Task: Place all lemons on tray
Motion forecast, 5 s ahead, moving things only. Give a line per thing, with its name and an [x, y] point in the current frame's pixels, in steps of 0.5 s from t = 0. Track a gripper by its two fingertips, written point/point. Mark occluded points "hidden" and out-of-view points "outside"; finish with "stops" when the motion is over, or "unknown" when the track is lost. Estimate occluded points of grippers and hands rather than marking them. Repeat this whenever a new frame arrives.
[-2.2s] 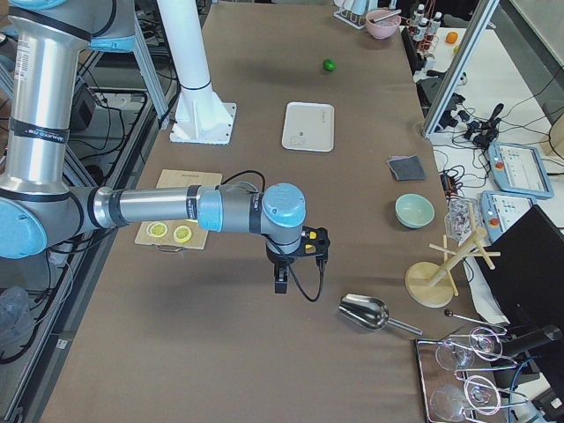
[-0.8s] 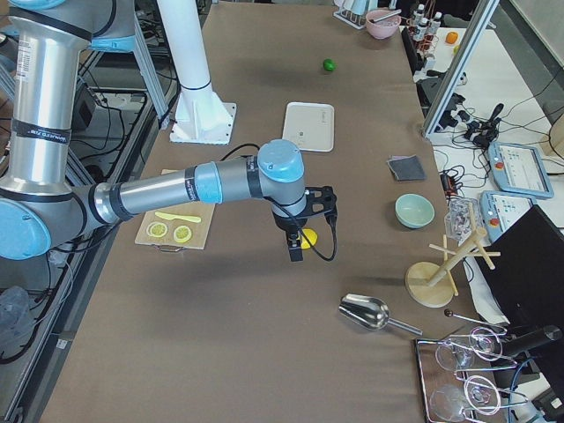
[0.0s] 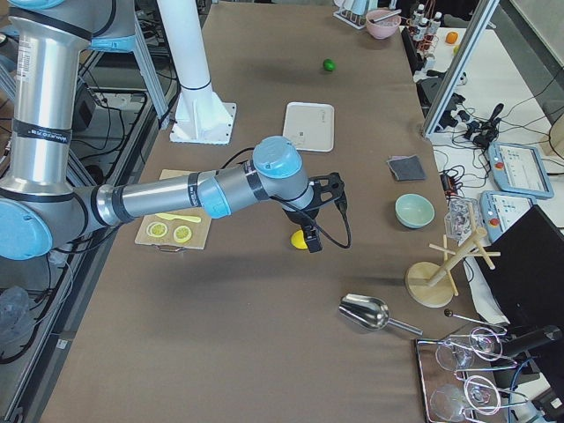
green lime: [329, 65] [329, 65] [329, 65] [329, 65] [329, 65] [329, 65] [330, 66] [334, 67] [330, 86] [327, 102] [326, 111]
robot's left gripper: outside outside [340, 19]/[333, 25] [341, 45]/[335, 51] [337, 55]/[330, 62] [333, 60]/[326, 67] [330, 65]/[325, 70] [333, 67]/[330, 70] [332, 86]/[331, 89] [323, 106]/[323, 108] [328, 96]/[326, 99]
robot's right gripper: [311, 218]/[317, 247] [323, 203]/[330, 230] [331, 194]/[337, 216] [329, 191]/[335, 213] stops

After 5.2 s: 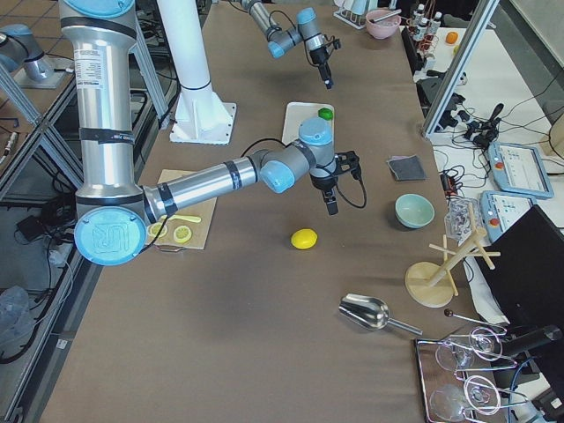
yellow lemon: [304, 239] [304, 239] [304, 239] [304, 239] [305, 238] [311, 209] [314, 184] [316, 160] [317, 136] stops
robot's left gripper: [330, 87]/[328, 90] [330, 67]/[326, 72] [330, 65]/[325, 71] [330, 65]/[325, 71] [330, 65]/[325, 71] [330, 65]/[325, 71] [330, 65]/[325, 71] [330, 65]/[326, 71] [330, 66]/[326, 71] [332, 63]/[327, 68] [341, 28]/[336, 33]
robot's right gripper: [326, 192]/[332, 213] [301, 218]/[308, 241] [304, 221]/[313, 243] [304, 224]/[313, 245] [302, 233]/[310, 250] [307, 213]/[313, 226] [316, 154]/[316, 167] [313, 123]/[310, 133] [318, 115]/[315, 129] [329, 108]/[329, 123] [332, 151]/[340, 168]

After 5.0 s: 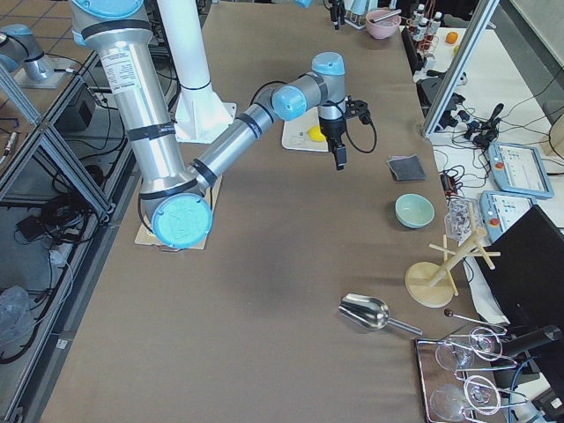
robot's left gripper: [341, 27]/[336, 31] outside outside outside stops
robot's right gripper: [332, 152]/[340, 169] [311, 204]/[321, 227] [290, 230]/[298, 256] [286, 238]/[290, 266] [288, 254]/[288, 286] [281, 276]/[281, 310] [281, 273]/[281, 307] [279, 269]/[278, 302] [277, 270]/[276, 303] stops

